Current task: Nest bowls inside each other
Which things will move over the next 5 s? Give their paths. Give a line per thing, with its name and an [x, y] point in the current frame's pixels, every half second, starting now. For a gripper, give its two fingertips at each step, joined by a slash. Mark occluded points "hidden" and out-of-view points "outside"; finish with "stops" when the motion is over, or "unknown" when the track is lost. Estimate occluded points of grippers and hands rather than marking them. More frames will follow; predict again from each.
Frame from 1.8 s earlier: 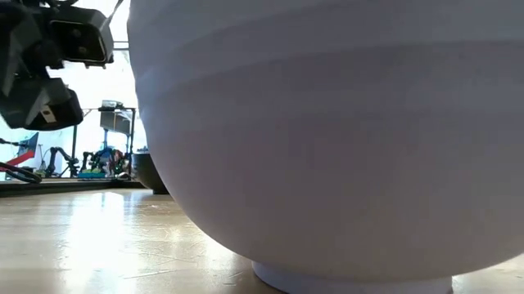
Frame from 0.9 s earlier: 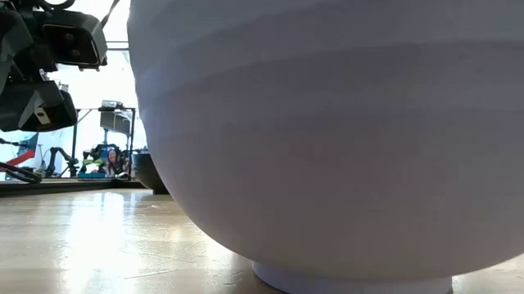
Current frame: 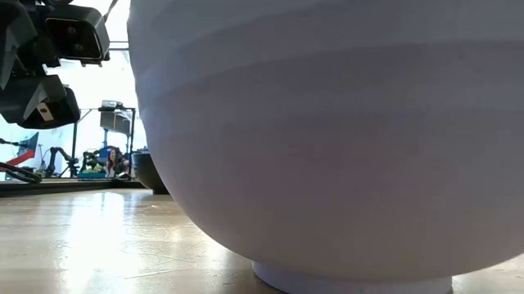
robot's left gripper: [18, 119]/outside [26, 108]/[6, 83] [33, 106]/[14, 82] [38, 105]/[20, 80] [44, 93]/[26, 66] outside [240, 46]/[239, 34] [243, 49]/[241, 36] [197, 33]/[191, 18] [132, 62]/[123, 50] [109, 88]/[101, 76]
robot's right gripper: [313, 97]/[313, 98] [305, 89]/[314, 94] [315, 17]/[324, 26] [315, 73]/[315, 73] [307, 51]/[307, 51] [347, 12]/[347, 12] outside outside [421, 8]/[425, 14] [393, 21]/[411, 47] [402, 116]/[421, 135]

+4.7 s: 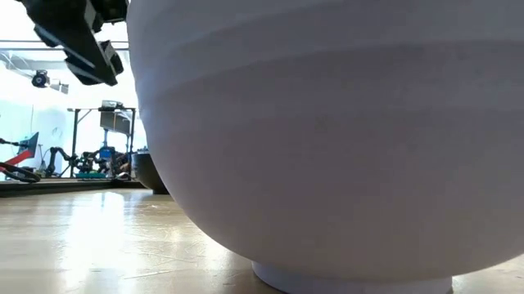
lavender bowl: [354, 127] [359, 92] [373, 4] [297, 1] [286, 17] [291, 37] [298, 47] [301, 48] [292, 38] [288, 42] [292, 60]
robot's left gripper: [115, 80]/[107, 68] [107, 88]/[98, 76] [108, 87]/[99, 75] [120, 85]/[112, 73] [137, 67]/[130, 52] [142, 77]/[136, 63] [152, 79]/[146, 65] stops
robot's right gripper: [394, 58]/[413, 83] [412, 137]/[423, 147] [390, 43]/[391, 44] outside [311, 51]/[312, 52] [313, 66]/[313, 66] [317, 73]/[317, 73] [320, 72]/[321, 72] [319, 72]/[319, 72] [290, 59]/[290, 59] [304, 66]/[304, 66]

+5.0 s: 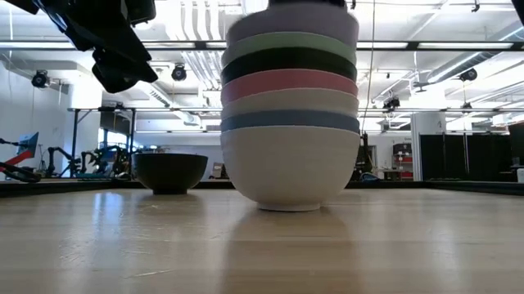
robot's right gripper: [304, 66]/[304, 66] [296, 73]/[296, 73] [295, 78]/[296, 78] [295, 78]/[295, 78] [285, 63]/[291, 70] outside/[274, 3] [291, 56]/[290, 59] [308, 125]/[304, 125] [305, 156]/[303, 156] [311, 130]/[311, 130] outside

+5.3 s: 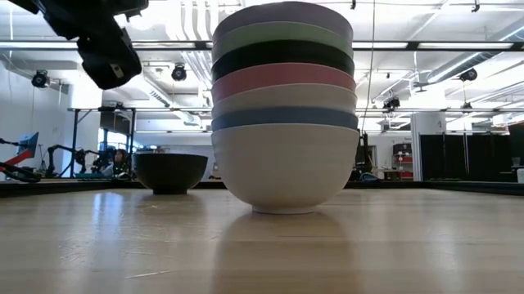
black bowl: hidden [269, 0] [272, 3] [272, 13] [278, 25] [283, 36] [283, 39] [285, 40] [288, 41] [284, 38] [284, 38]
robot's left gripper: [131, 62]/[121, 42] [73, 89]/[56, 73] [27, 90]/[2, 74] [0, 105]/outside outside outside outside outside [2, 108]/outside stops
robot's right gripper: outside outside outside outside outside outside outside [295, 4]/[294, 4] [295, 4]/[295, 4] outside outside/[284, 3]

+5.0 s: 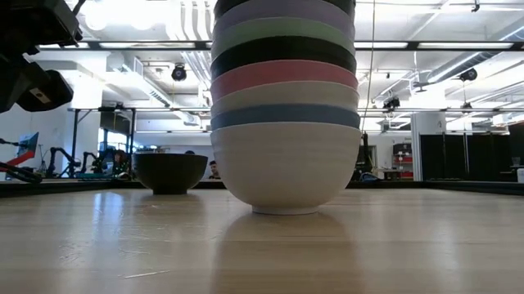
dark green bowl: [169, 173] [169, 173] [169, 173] [169, 173] [169, 173] [169, 173] [167, 164] [162, 148] hidden hidden hidden
robot's left gripper: [2, 108]/outside [2, 108]/outside [65, 34]/[45, 5] [157, 63]/[160, 47] [187, 115]/[193, 111] [184, 143]/[190, 143] [181, 157]/[185, 157] [178, 149]/[178, 149] [157, 17]/[157, 17] outside outside
robot's right gripper: outside/[284, 3] outside outside outside outside outside outside outside outside outside outside

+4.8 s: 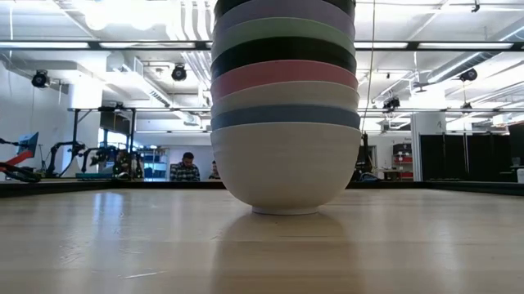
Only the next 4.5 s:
lavender bowl: [284, 56] [284, 56] [286, 57] [283, 58] [280, 58] [282, 60] [270, 60] [258, 60] [248, 60] [248, 60]
black bowl: [284, 38] [284, 38] [287, 39] [283, 40] [280, 40] [282, 42] [270, 42] [258, 42] [249, 42] [249, 42]
dark green bowl: hidden hidden hidden [277, 7] [277, 15] [281, 20] [270, 21] [259, 22] [250, 23] [250, 23]
white bowl: [286, 167] [286, 167] [286, 167] [285, 167] [282, 167] [284, 167] [272, 167] [259, 167] [249, 167] [249, 167]
blue bowl: [285, 149] [285, 149] [286, 149] [285, 149] [282, 149] [284, 150] [272, 150] [259, 150] [249, 150] [249, 150]
beige bowl: [285, 128] [285, 128] [286, 129] [285, 130] [282, 130] [284, 131] [272, 131] [259, 131] [249, 131] [249, 131]
pink bowl: [284, 110] [284, 110] [286, 111] [284, 112] [281, 112] [283, 114] [271, 114] [258, 114] [248, 114] [248, 114]
black bowl: [284, 91] [284, 91] [285, 91] [283, 92] [281, 92] [283, 94] [271, 94] [258, 94] [248, 94] [248, 94]
light green bowl: [284, 73] [284, 73] [285, 74] [283, 75] [280, 75] [282, 78] [270, 78] [258, 78] [248, 78] [248, 78]
robot's left gripper: outside outside outside outside [219, 3]/[219, 3] [228, 3]/outside outside outside outside outside

